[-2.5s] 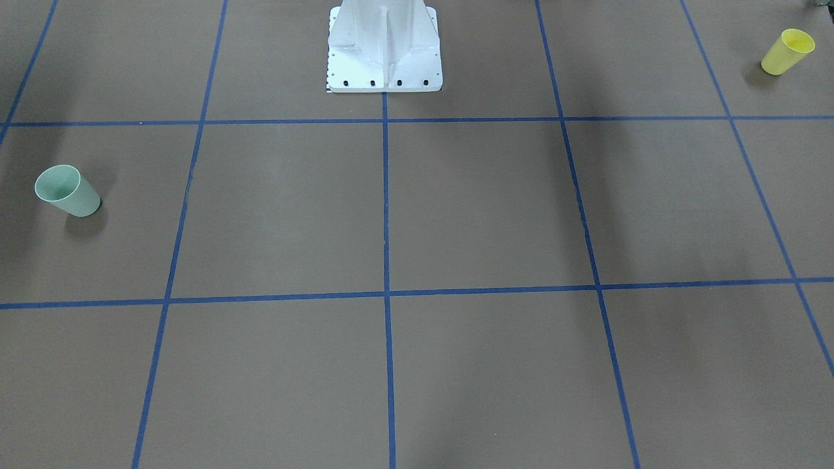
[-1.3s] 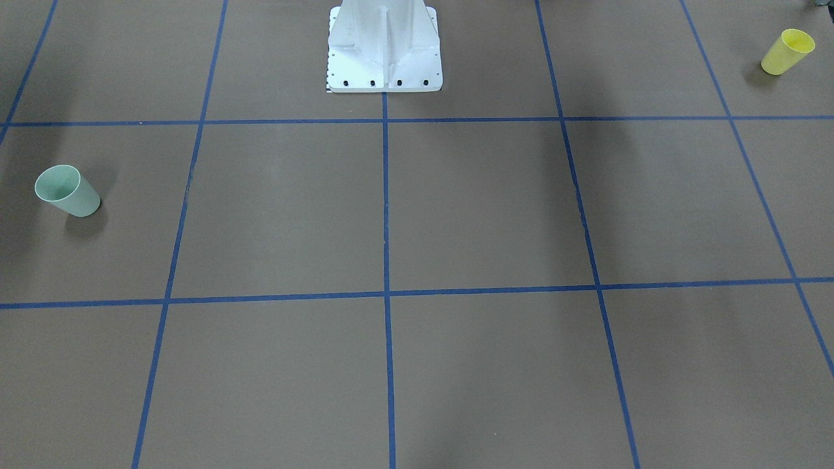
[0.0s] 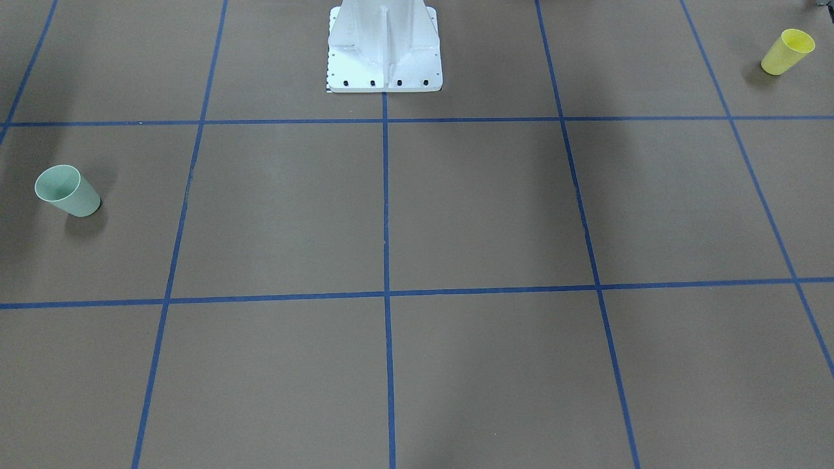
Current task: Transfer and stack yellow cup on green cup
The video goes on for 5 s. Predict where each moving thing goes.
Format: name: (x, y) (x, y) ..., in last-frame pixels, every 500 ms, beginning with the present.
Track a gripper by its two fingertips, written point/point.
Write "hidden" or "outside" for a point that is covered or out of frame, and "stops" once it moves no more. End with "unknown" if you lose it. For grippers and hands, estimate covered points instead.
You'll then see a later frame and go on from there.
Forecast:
robot's left gripper: outside outside outside outside outside outside outside (810, 28)/outside (795, 37)/(828, 59) (783, 44)/(816, 65) (774, 47)/(806, 66)

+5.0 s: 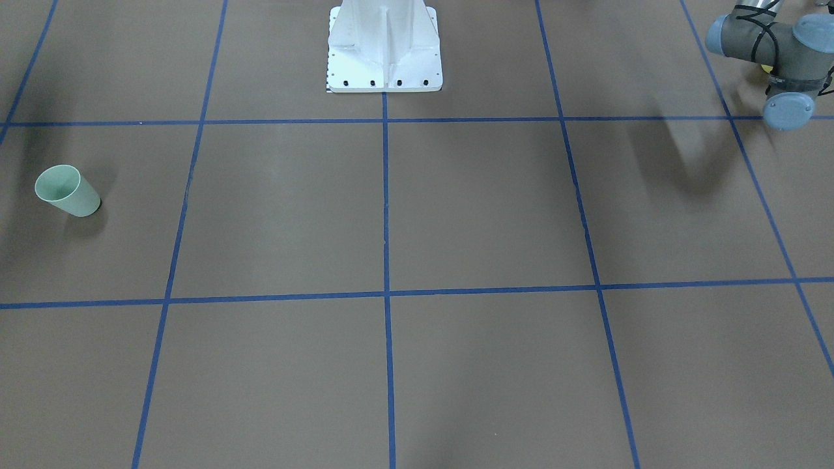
robot's left gripper: (772, 47)/(805, 66) (766, 43)/(799, 59) (767, 42)/(800, 55) (771, 40)/(803, 53) (773, 42)/(798, 53) (789, 24)/(812, 36) outside outside outside outside outside

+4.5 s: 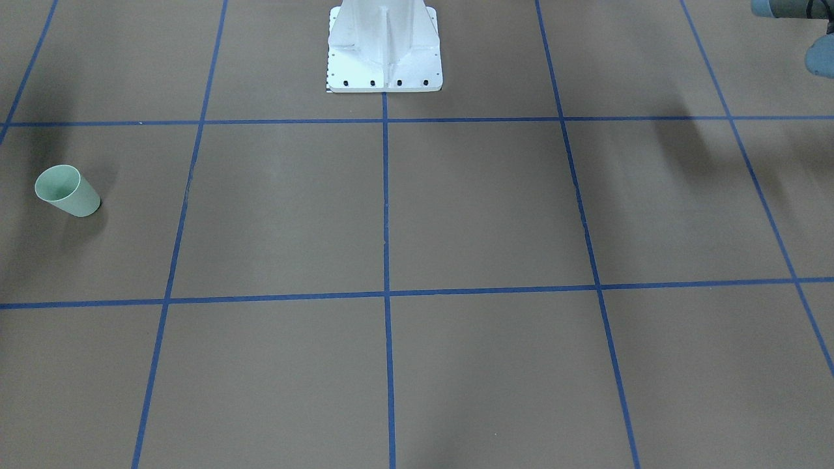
yellow cup: hidden hidden hidden hidden (751, 228) (640, 196) (511, 157) (462, 130) (421, 107) stops
robot's left gripper: outside outside outside outside (822, 261)/(775, 256) (599, 228)/(561, 200) (509, 193)/(483, 162) (449, 162)/(431, 130) (416, 142)/(401, 109) stops
robot's right gripper: outside outside outside outside outside outside (98, 216)/(37, 251) (276, 162)/(222, 197) (386, 113)/(335, 144) (413, 104)/(362, 129) (415, 107)/(364, 129)

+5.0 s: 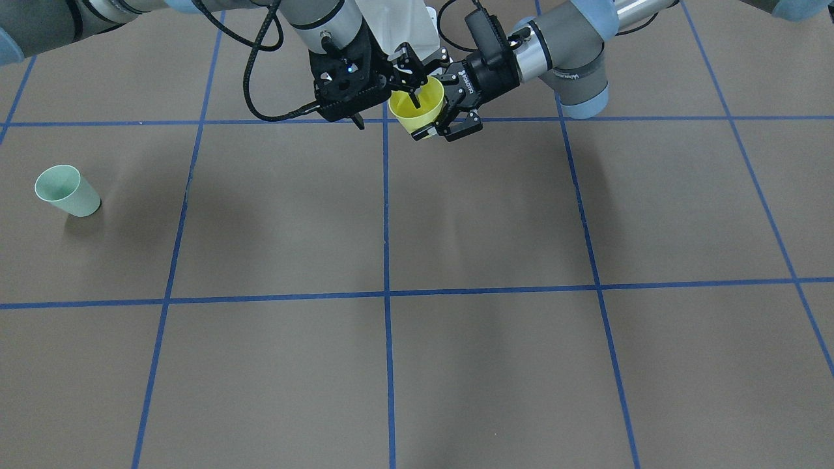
yellow cup: (418, 107) (417, 106) (416, 105) (409, 109) (378, 133) (346, 156) (296, 178) (236, 197) (176, 217) (120, 218) (67, 206)
robot's left gripper: (412, 139)/(398, 106) (411, 137)/(397, 105) (413, 139)/(395, 97) (411, 139)/(392, 96) (411, 140)/(392, 97) (421, 153)/(396, 111) (468, 205)/(431, 172) (576, 264)/(529, 244) (710, 279)/(655, 265) (827, 251)/(767, 235) outside
robot's right gripper: (415, 107)/(365, 129) (414, 114)/(375, 131) (400, 114)/(397, 115) (395, 120)/(392, 121) (368, 141)/(366, 142) (308, 179)/(306, 179) (248, 207)/(246, 208) (194, 227)/(192, 228) (152, 238)/(150, 238) (79, 236)/(76, 237) (4, 229)/(2, 229)

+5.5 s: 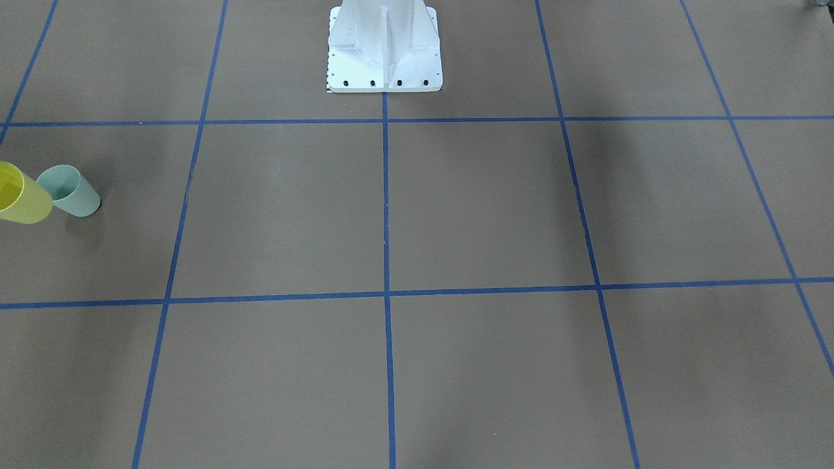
yellow cup: (18, 194) (16, 171) (17, 156) (25, 160) (33, 163) (40, 169) (47, 175) (51, 178) (55, 182) stops
robot's right gripper: outside outside outside (6, 175)/(4, 175) (5, 182)/(3, 182) (15, 188)/(13, 188) (19, 188)/(14, 189) (35, 186)/(1, 194) outside outside outside

